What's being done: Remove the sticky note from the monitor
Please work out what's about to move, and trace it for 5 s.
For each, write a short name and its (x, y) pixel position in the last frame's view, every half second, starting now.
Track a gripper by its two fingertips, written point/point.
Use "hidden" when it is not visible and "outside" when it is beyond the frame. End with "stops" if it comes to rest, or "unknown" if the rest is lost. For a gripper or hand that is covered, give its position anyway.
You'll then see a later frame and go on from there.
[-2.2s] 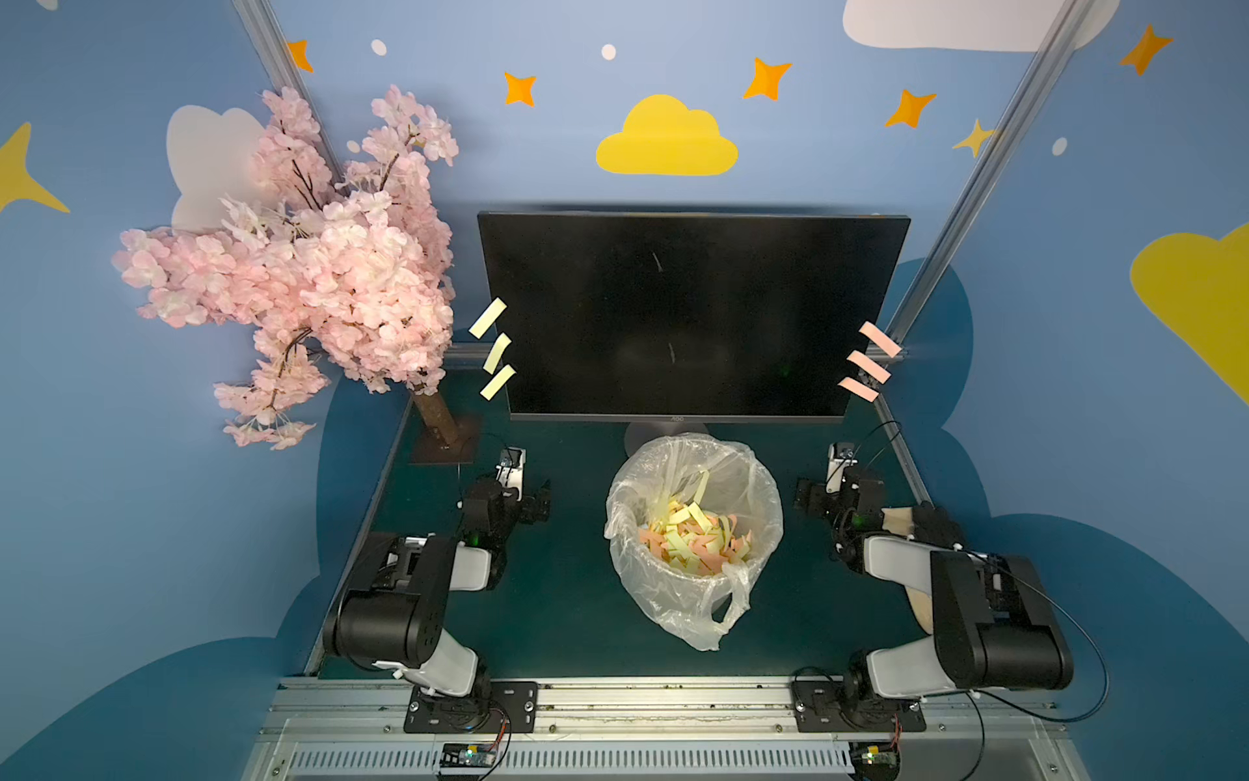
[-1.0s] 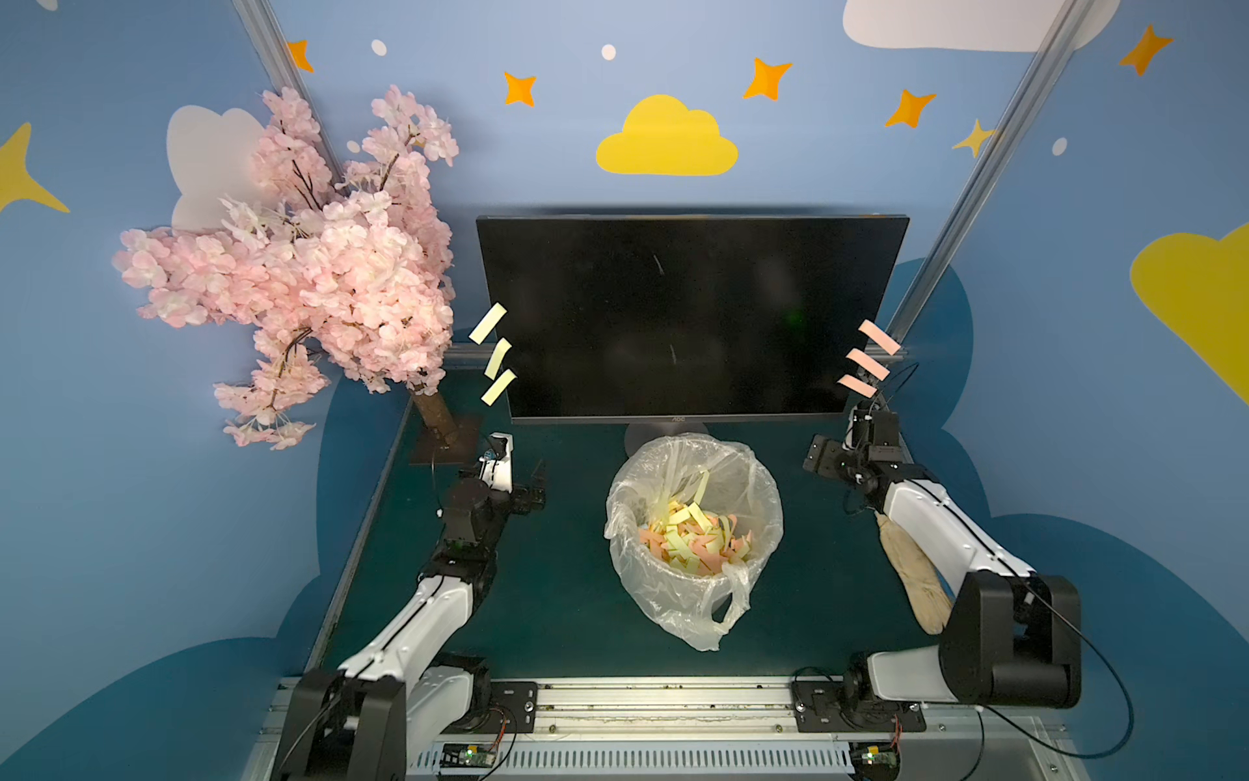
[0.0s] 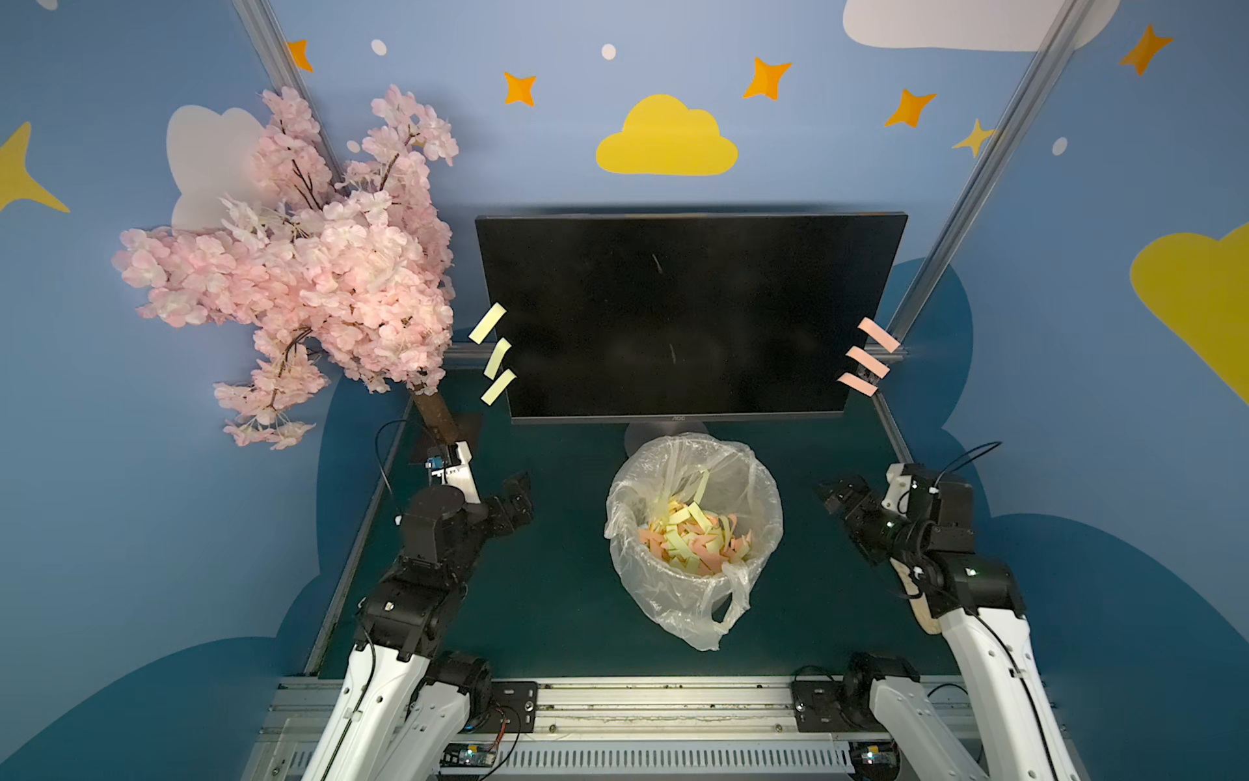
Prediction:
yellow sticky note: (498, 387) (498, 387) (498, 387) (498, 387) (499, 387) (500, 387) (500, 389) (537, 422) (644, 449) (704, 504) (722, 523)
left gripper: (529, 476)/(521, 473) (501, 443)/(491, 435) (490, 421)/(478, 415) (491, 402)/(480, 392) (495, 397)/(487, 390) (496, 397)/(490, 392) (496, 398)/(492, 394) (525, 439)/(521, 435) (632, 457)/(630, 451) (699, 504)/(699, 498) (720, 523)/(724, 513)
right gripper: (822, 488)/(829, 482) (791, 431)/(797, 423) (625, 450)/(627, 443) (610, 446)/(612, 440) (609, 445)/(611, 439) (611, 447)/(613, 441) (613, 449)/(615, 443) (646, 445)/(648, 437) (730, 439)/(732, 432) (771, 461)/(775, 453) (765, 461)/(769, 453)

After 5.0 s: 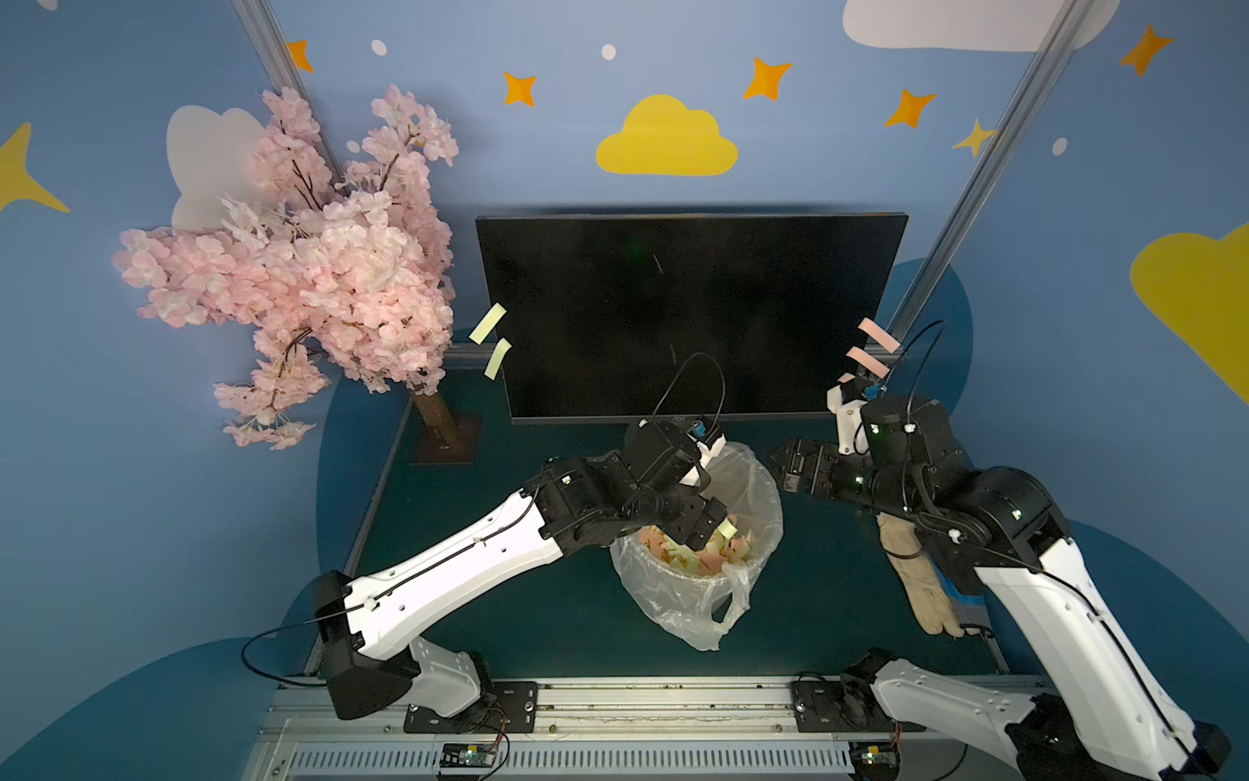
yellow sticky note: (722, 523) (718, 517) (710, 498) (716, 500) (716, 502) (719, 525) (721, 547) stops
left gripper: (720, 523)/(724, 514) (714, 519)/(724, 506) (705, 496)/(710, 482) (710, 494)/(716, 480) (712, 492)/(718, 478) (662, 477)/(663, 463) (611, 463)/(608, 447) (551, 455)/(543, 441) (511, 443)/(499, 431) (509, 417)/(496, 407) (507, 390)/(493, 382)
right gripper: (765, 461)/(769, 453) (763, 461)/(767, 453) (746, 480)/(747, 471) (718, 498)/(720, 490) (708, 500)/(710, 494) (711, 488)/(713, 482) (713, 477)/(715, 470) (686, 455)/(688, 448) (651, 438)/(653, 432) (634, 438)/(636, 432) (617, 439)/(619, 433)

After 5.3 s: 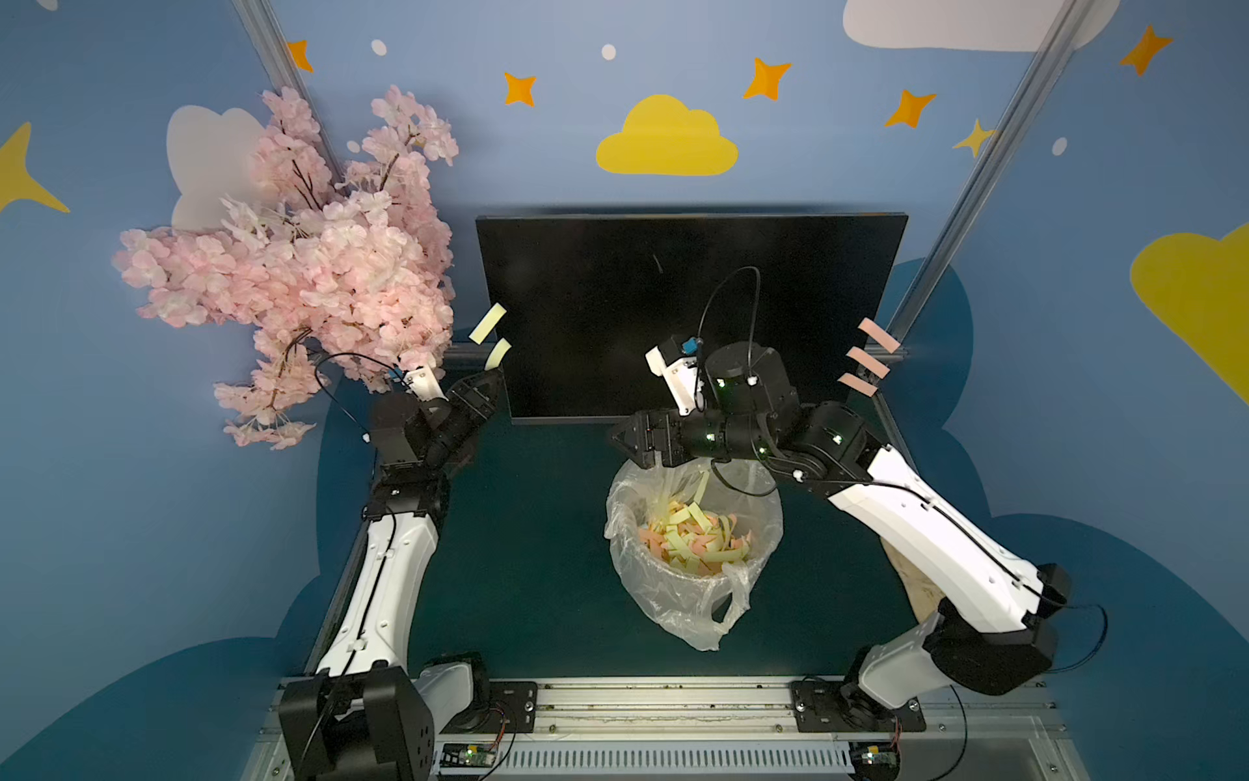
yellow sticky note: (498, 357) (498, 357) (498, 357) (498, 357) (498, 357) (498, 357) (497, 359) (505, 373) (561, 410) (665, 449) (714, 498)
left gripper: (505, 375)/(492, 367) (499, 372)/(489, 365) (495, 374)/(489, 370) (495, 390)/(487, 385) (498, 379)/(487, 373) (498, 367)/(489, 362) (495, 369)/(491, 366) (502, 386)/(498, 382) (556, 423)/(552, 419) (656, 459)/(652, 453) (706, 502)/(704, 496)
right gripper: (607, 439)/(609, 433) (607, 439)/(609, 433) (608, 441)/(610, 435) (609, 441)/(611, 435) (611, 440)/(613, 434) (613, 439)/(615, 433) (616, 439)/(618, 433) (623, 444)/(625, 439) (646, 450)/(648, 444) (716, 453)/(718, 447) (749, 467)/(751, 461)

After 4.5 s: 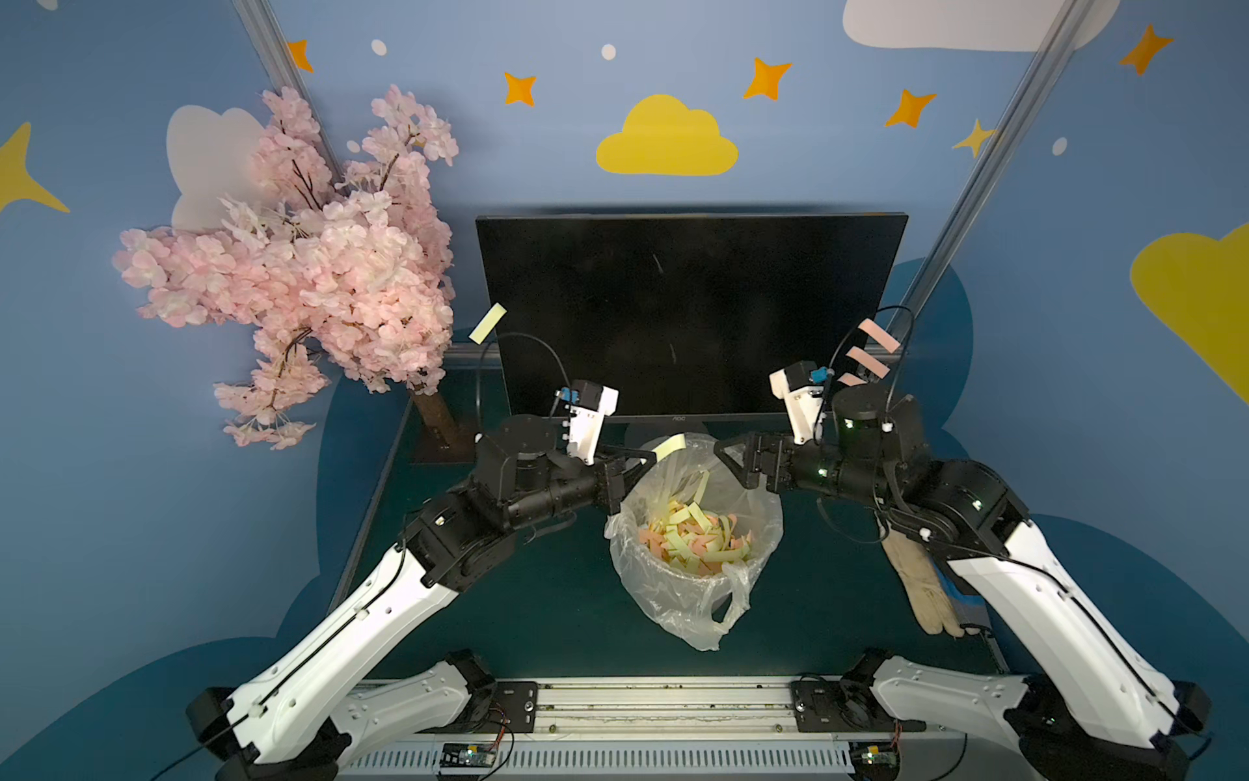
yellow sticky note: (665, 449) (714, 498) (718, 551) stops
left gripper: (656, 459)/(652, 453) (706, 502)/(705, 496) (720, 531)/(732, 515) (669, 491)/(675, 475) (576, 449)/(571, 438) (516, 413)/(503, 405) (499, 383)/(485, 375) (488, 352)/(474, 346) (486, 338)/(474, 330) (483, 334)/(477, 329) (491, 341)/(487, 337)
right gripper: (716, 453)/(718, 447) (749, 467)/(751, 461) (747, 467)/(749, 461) (745, 465)/(747, 459) (726, 453)/(728, 447) (669, 442)/(671, 436) (602, 435)/(603, 429) (574, 418)/(576, 412) stops

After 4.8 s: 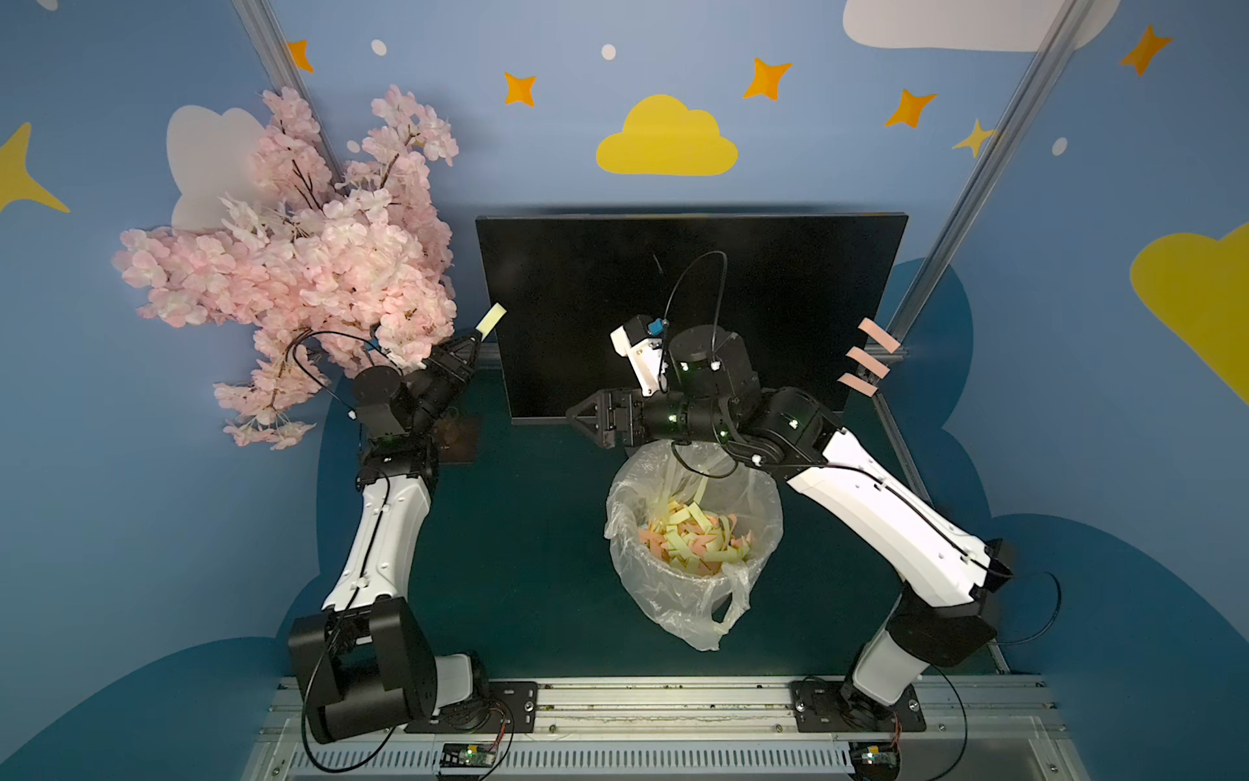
yellow sticky note: (488, 322) (514, 340) (539, 357) (578, 383) (669, 445) (718, 500) (718, 517) hidden hidden (703, 547) (703, 547)
left gripper: (482, 334)/(478, 330) (505, 352)/(501, 348) (528, 370)/(524, 366) (564, 396)/(561, 392) (654, 452)/(652, 447) (705, 500)/(705, 494) (712, 517)/(714, 512) (710, 549)/(726, 531) (745, 485)/(753, 471) (778, 431)/(780, 421) (802, 419)/(804, 410)
right gripper: (566, 416)/(568, 410) (589, 419)/(591, 414) (612, 423)/(614, 417) (645, 428)/(647, 422) (718, 441)/(721, 435) (769, 463)/(773, 457) (784, 478)/(788, 473) (781, 478)/(784, 473) (825, 435)/(832, 426) (864, 396)/(874, 384) (879, 377)/(889, 362)

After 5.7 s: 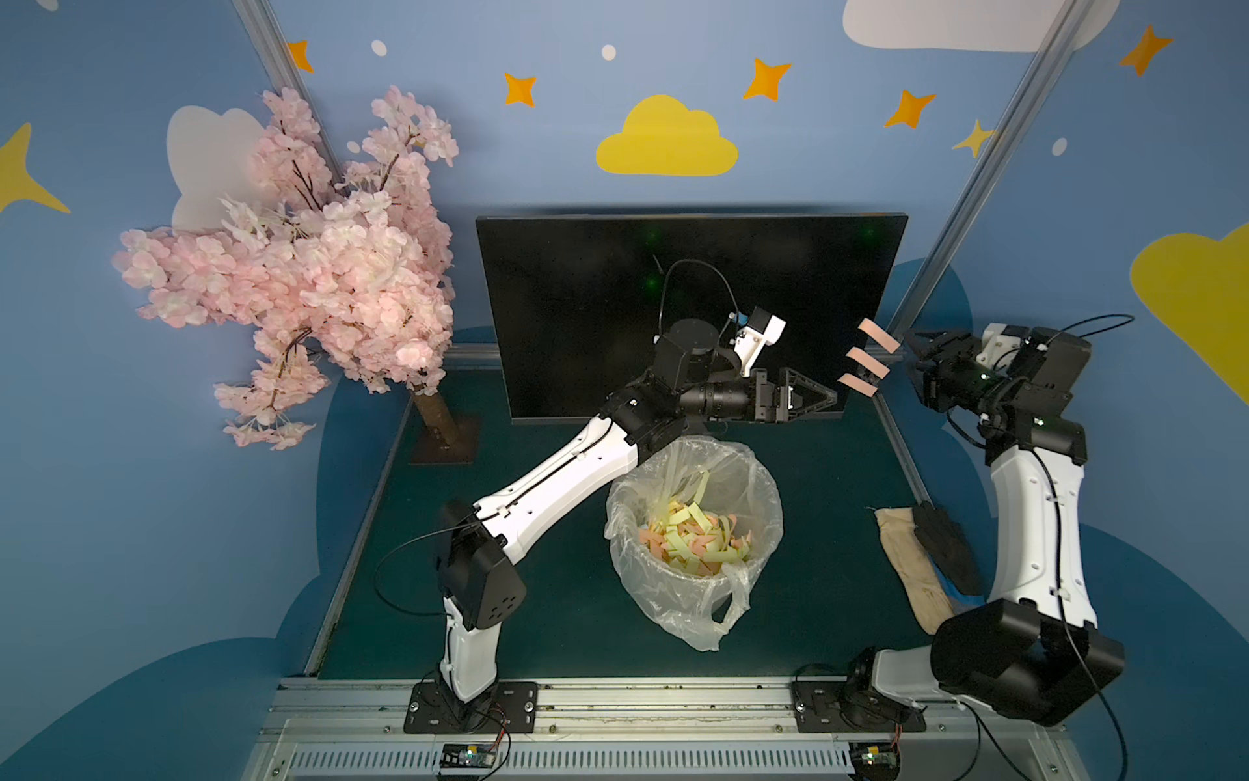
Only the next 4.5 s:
pink sticky note: (880, 336) (880, 336) (880, 336) (880, 336) (878, 336) (878, 336) (880, 342) (823, 376) (735, 476) (711, 542)
left gripper: (835, 402)/(837, 394) (838, 400)/(839, 393) (840, 397)/(840, 391) (841, 396)/(841, 390) (841, 396)/(841, 390) (841, 396)/(841, 390) (833, 404)/(833, 398) (777, 425)/(777, 419) (704, 442)/(702, 436) (687, 447)/(685, 441)
right gripper: (900, 349)/(911, 332) (896, 346)/(908, 328) (893, 343)/(905, 324) (890, 340)/(895, 317) (890, 346)/(886, 322) (890, 348)/(892, 342) (890, 353)/(894, 348) (837, 388)/(840, 382) (747, 480)/(751, 474) (705, 505)/(702, 489)

